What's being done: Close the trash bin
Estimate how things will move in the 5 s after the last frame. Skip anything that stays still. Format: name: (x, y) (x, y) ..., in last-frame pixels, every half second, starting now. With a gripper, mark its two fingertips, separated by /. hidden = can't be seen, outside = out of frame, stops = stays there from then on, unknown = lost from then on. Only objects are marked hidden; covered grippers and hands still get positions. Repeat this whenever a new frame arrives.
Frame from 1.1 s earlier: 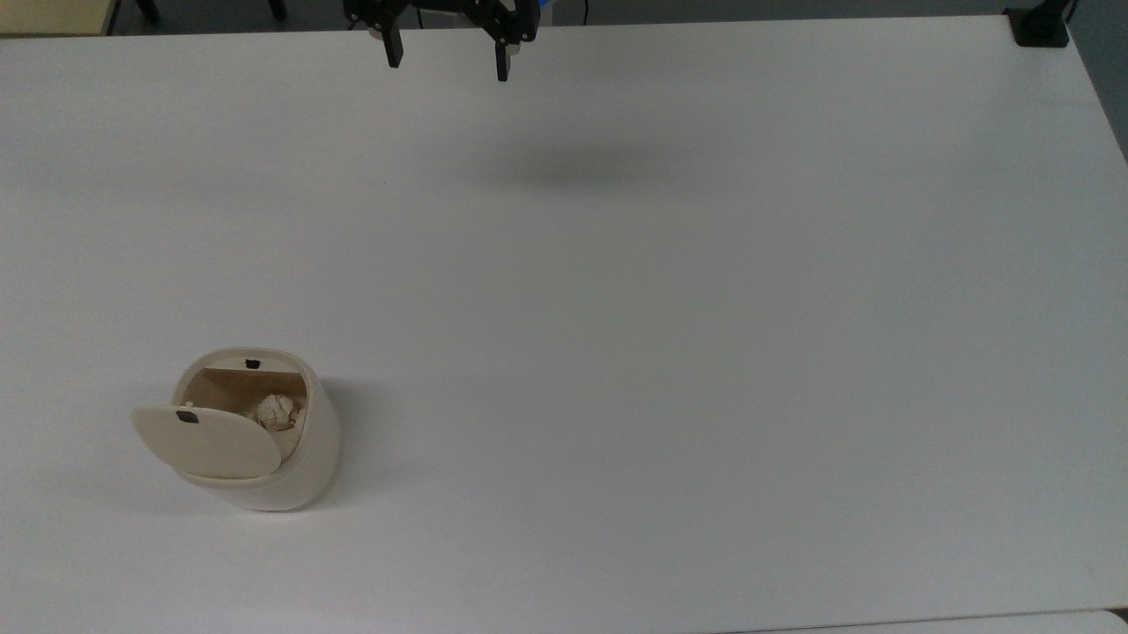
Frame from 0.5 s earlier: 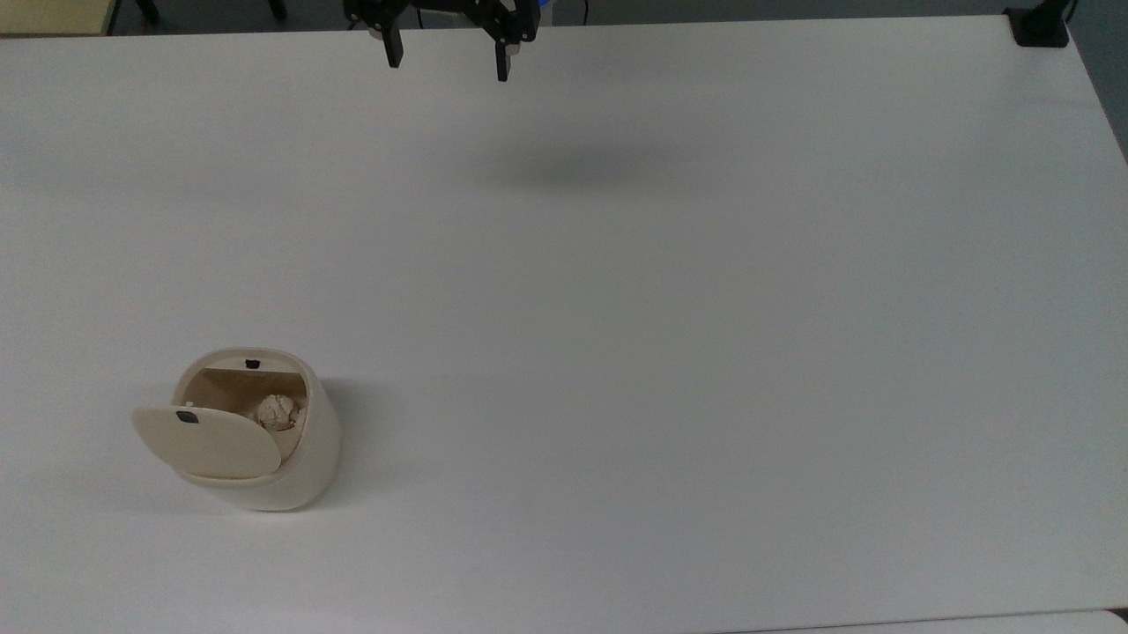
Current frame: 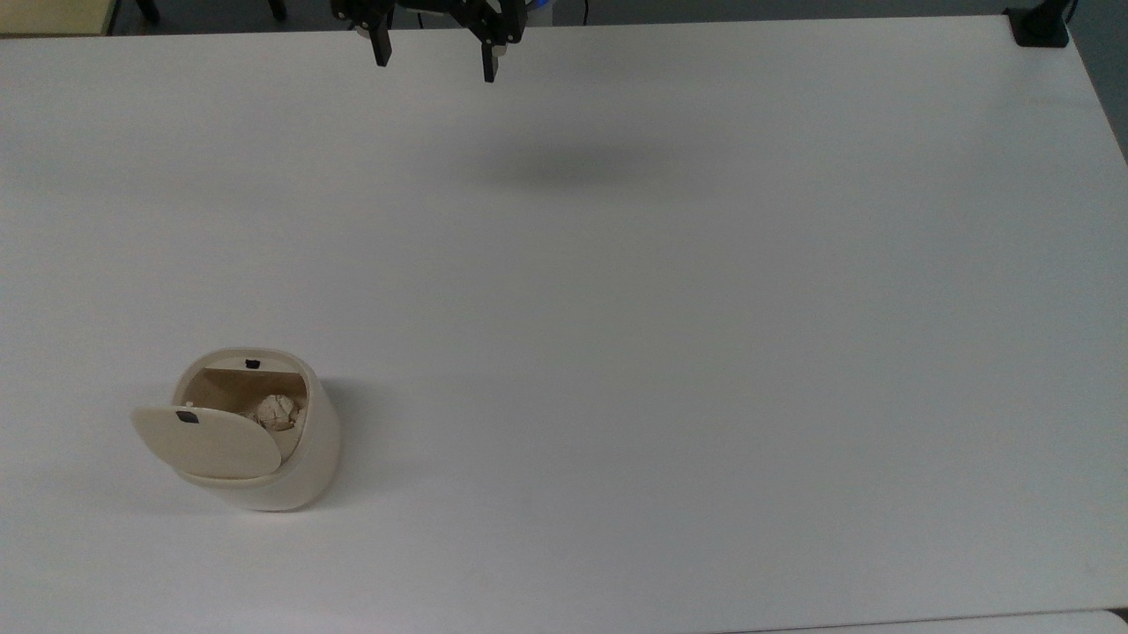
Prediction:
gripper: (389, 63)/(486, 77) (362, 78)/(447, 108) (280, 177)/(306, 205) (140, 303)/(140, 303) (155, 395)/(154, 396) (171, 414)/(171, 415) (173, 429)/(173, 430) (171, 431)/(171, 431) (179, 420)/(179, 421) (193, 401)/(193, 401) (219, 397)/(219, 397)

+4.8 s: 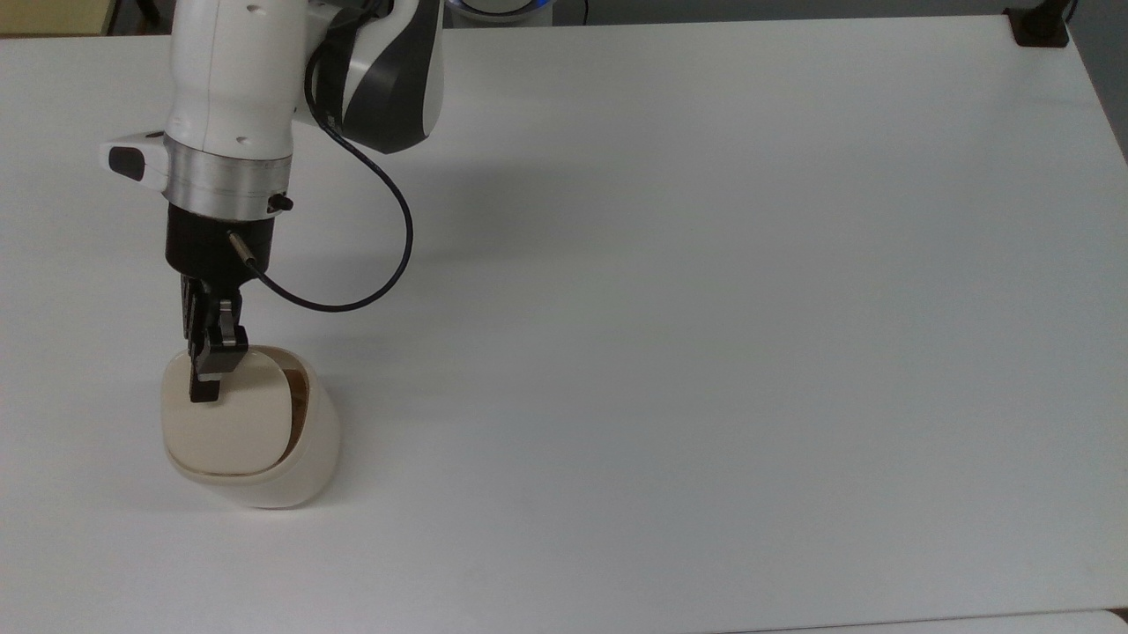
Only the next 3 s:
gripper: (204, 397)/(205, 398) (247, 398)/(248, 399) (256, 397)/(256, 398) (237, 344)/(259, 374) (287, 203)/(336, 253) (396, 48)/(472, 89) (373, 48)/(468, 67)

